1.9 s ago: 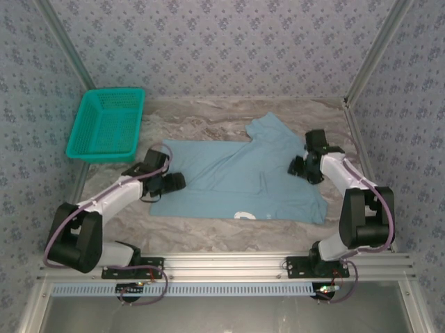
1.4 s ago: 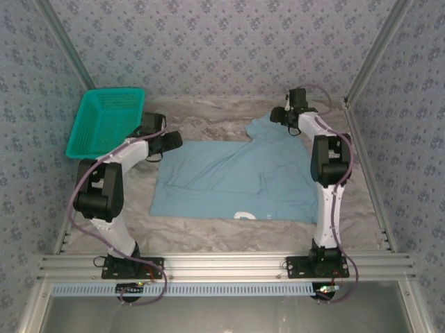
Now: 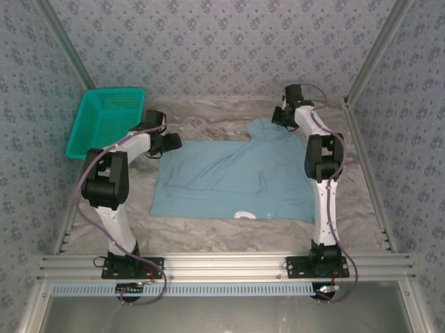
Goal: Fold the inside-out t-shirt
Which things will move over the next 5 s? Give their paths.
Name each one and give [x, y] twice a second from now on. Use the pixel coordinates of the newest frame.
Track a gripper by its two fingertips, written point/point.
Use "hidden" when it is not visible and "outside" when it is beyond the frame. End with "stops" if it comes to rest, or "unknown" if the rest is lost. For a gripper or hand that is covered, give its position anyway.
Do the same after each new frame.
light blue t-shirt: [243, 177] [243, 177] [243, 177] [242, 182] [239, 189] [239, 190] [238, 191] [238, 191] [236, 191] stops
robot's left gripper: [161, 149]/[177, 144] [161, 144]/[176, 140] [166, 143]/[170, 142] [165, 138]/[165, 138] [160, 171]/[160, 171] [160, 176]/[160, 176] [154, 188]/[166, 185] [165, 173]/[180, 170] [163, 180]/[178, 178] [160, 179]/[175, 177] [159, 178]/[175, 177]
robot's right gripper: [278, 121]/[278, 121] [280, 113]/[280, 113] [280, 115]/[280, 115] [292, 116]/[292, 116] [301, 170]/[302, 170] [305, 180]/[306, 180] [306, 189]/[314, 193] [277, 170]/[289, 174] [275, 178]/[278, 178] [264, 199]/[268, 200] [266, 192]/[276, 194]

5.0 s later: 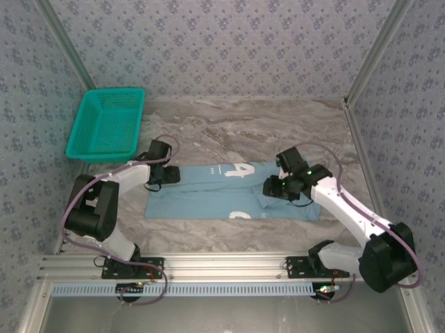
robot's left gripper: [159, 178]/[175, 176] [159, 178]/[174, 176] [158, 175]/[174, 173] [158, 176]/[174, 174] [158, 176]/[174, 174] [160, 171]/[176, 168] [154, 190]/[170, 186] [165, 180]/[182, 177] [173, 186]/[188, 183] [167, 186]/[182, 181] [167, 186]/[182, 181]
robot's right gripper: [266, 192]/[277, 194] [290, 202]/[298, 204] [292, 196]/[303, 199] [301, 200]/[302, 200] [303, 209]/[309, 212] [280, 188]/[289, 190] [285, 196]/[293, 199] [291, 184]/[305, 189] [298, 180]/[317, 189] [289, 186]/[309, 192] [284, 189]/[299, 193]

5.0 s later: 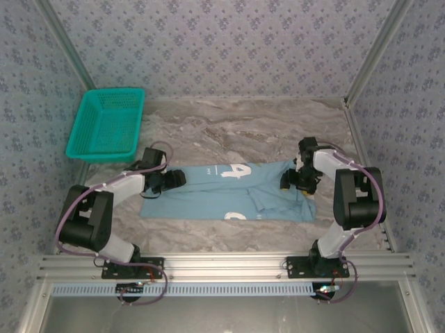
light blue t-shirt: [229, 191] [227, 191] [229, 191] [251, 191] [268, 188] [243, 192] [224, 201] [226, 201] [234, 197] [240, 193] [245, 188]
robot's left gripper: [167, 186]/[182, 181] [167, 186]/[182, 181] [167, 187]/[182, 182] [188, 192]/[203, 190] [196, 186]/[212, 184] [173, 179]/[190, 175] [170, 187]/[186, 183] [178, 196]/[192, 194] [198, 194]/[210, 191] [212, 182]/[223, 181] [212, 182]/[223, 180]
robot's right gripper: [284, 189]/[300, 193] [284, 189]/[293, 191] [280, 187]/[281, 187] [318, 180]/[319, 180] [318, 164]/[320, 163] [252, 168]/[253, 167] [237, 173]/[238, 173] [242, 170]/[243, 169] [261, 165]/[262, 164] [271, 159]/[272, 158] [258, 162]/[259, 162]

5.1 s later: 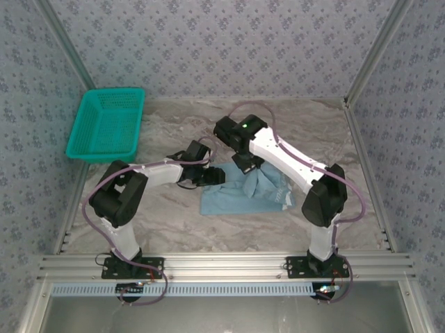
light blue t-shirt: [246, 187] [242, 187] [238, 187] [235, 187] [234, 188] [234, 188] [234, 188] [233, 188] [231, 187] [229, 186] [227, 185]
robot's left gripper: [211, 182]/[223, 180] [209, 181]/[220, 179] [208, 181]/[220, 179] [199, 181]/[214, 177] [185, 174]/[201, 170] [167, 177]/[183, 170] [193, 166]/[208, 161] [200, 162]/[204, 161] [192, 157]/[195, 156] [173, 156]/[184, 152] [201, 190]/[212, 188]
robot's right gripper: [256, 164]/[257, 163] [244, 169]/[245, 169] [233, 170]/[234, 169] [233, 174]/[234, 173] [224, 173]/[225, 172] [197, 184]/[208, 182] [226, 188]/[239, 187] [219, 193]/[223, 193] [194, 202]/[200, 201] [194, 196]/[202, 192] [229, 173]/[238, 174]

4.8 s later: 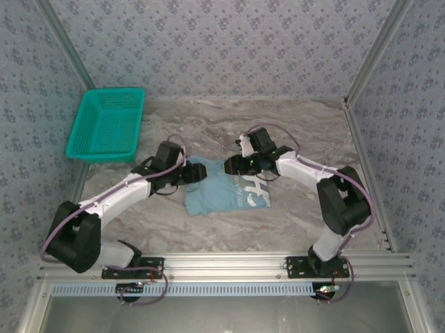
robot's left gripper: [193, 175]/[205, 172] [186, 205]/[198, 203] [198, 171]/[210, 169] [201, 160]/[212, 158] [224, 140]/[235, 141] [195, 165]/[207, 163] [204, 164]/[216, 162] [196, 145]/[210, 144] [192, 156]/[205, 152] [200, 156]/[209, 154] [210, 159]/[212, 159]
robot's right gripper: [224, 170]/[233, 170] [236, 175]/[245, 177] [237, 163]/[246, 165] [254, 173]/[261, 176] [244, 182]/[255, 184] [245, 167]/[254, 168] [257, 194]/[265, 196] [254, 161]/[266, 163] [248, 148]/[261, 150] [241, 157]/[251, 158] [238, 158]/[242, 159]

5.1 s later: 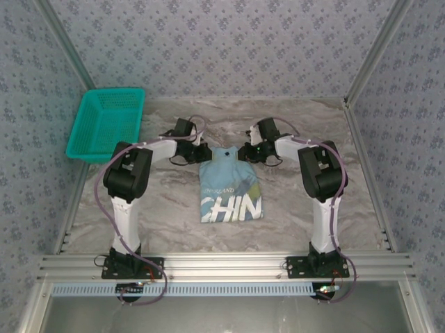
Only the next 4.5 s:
light blue t-shirt: [230, 185] [229, 164] [229, 135] [236, 164] [236, 157] [236, 156] [237, 156] [235, 157] [259, 148] [292, 137]
robot's left gripper: [211, 159]/[212, 159] [206, 122]/[206, 122] [213, 130]/[213, 130] [220, 162]/[221, 162] [213, 147]/[218, 147] [193, 143]/[205, 143] [216, 159]/[225, 159] [206, 150]/[217, 151] [174, 151]/[187, 149] [172, 154]/[185, 152]
robot's right gripper: [238, 158]/[240, 159] [239, 122]/[239, 122] [247, 132]/[247, 132] [253, 161]/[253, 161] [250, 146]/[254, 146] [256, 136]/[268, 134] [240, 148]/[249, 149] [239, 143]/[250, 143] [233, 150]/[244, 148] [282, 130]/[294, 132]

